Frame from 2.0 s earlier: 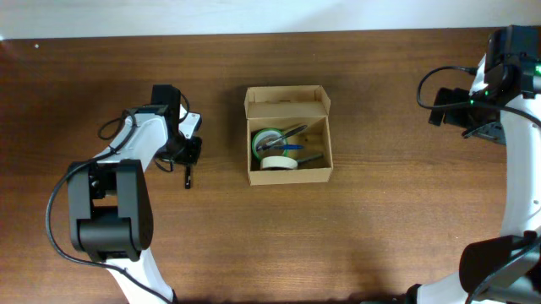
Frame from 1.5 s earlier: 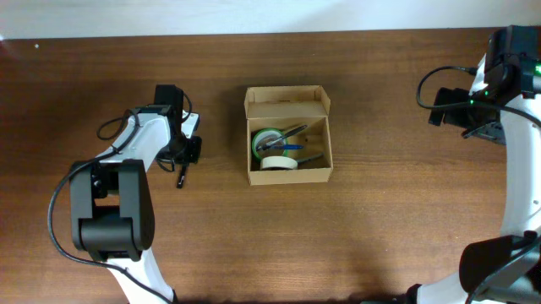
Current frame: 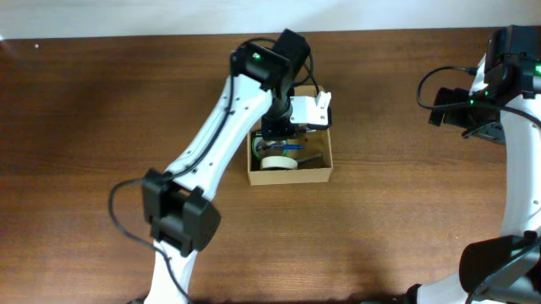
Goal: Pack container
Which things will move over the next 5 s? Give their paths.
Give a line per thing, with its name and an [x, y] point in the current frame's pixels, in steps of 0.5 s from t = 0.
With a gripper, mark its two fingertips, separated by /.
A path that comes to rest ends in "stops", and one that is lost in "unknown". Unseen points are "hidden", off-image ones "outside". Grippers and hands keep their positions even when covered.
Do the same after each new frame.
cardboard box with hinged lid: [289, 135] [289, 135] [289, 135] [289, 135] [289, 135] [289, 135] [289, 135] [289, 131] [289, 125] [288, 124] [284, 138]
robot's left gripper: [290, 133]/[290, 133] [292, 138]/[292, 143] [291, 115]/[295, 127] [102, 33]/[120, 35] [184, 107]/[184, 107] [213, 118]/[213, 118] [247, 119]/[247, 119] [251, 103]/[252, 102] [257, 99]/[257, 98] [259, 81]/[259, 81] [250, 79]/[250, 79]
robot's right gripper: [434, 120]/[481, 133] [434, 120]/[481, 133] [434, 120]/[481, 133] [429, 104]/[474, 119] [409, 107]/[409, 107] [365, 130]/[365, 130] [342, 126]/[342, 126] [336, 112]/[337, 112] [318, 107]/[318, 107] [316, 102]/[316, 102] [324, 87]/[324, 87]

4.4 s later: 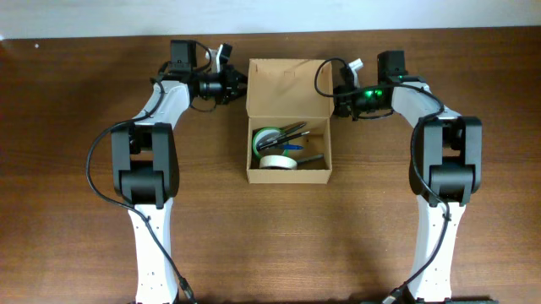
cardboard box with hinged lid: [289, 121] [284, 136] [286, 147] stops
robot's left gripper: [259, 85]/[259, 85] [252, 77]/[252, 77] [252, 116]/[252, 116] [249, 142]/[249, 142] [245, 146]/[245, 146] [221, 107]/[224, 107] [134, 96]/[139, 95] [112, 156]/[162, 151] stops
robot's right gripper: [316, 104]/[316, 104] [324, 83]/[324, 83] [321, 119]/[321, 119] [315, 144]/[315, 144] [318, 156]/[318, 156] [352, 124]/[352, 124] [432, 125]/[432, 125] [412, 194]/[469, 191] [416, 203]/[473, 201] [420, 187]/[477, 187] [408, 181]/[456, 186]

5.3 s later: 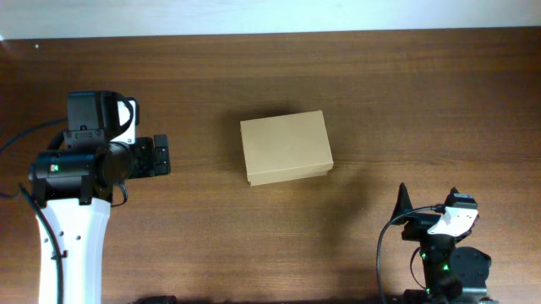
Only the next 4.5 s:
robot's left gripper: [112, 157]/[162, 152] [112, 157]/[162, 152] [112, 157]/[162, 152] [104, 163]/[157, 156] [107, 171]/[159, 163] [125, 186]/[172, 179] [128, 192]/[174, 185] stops

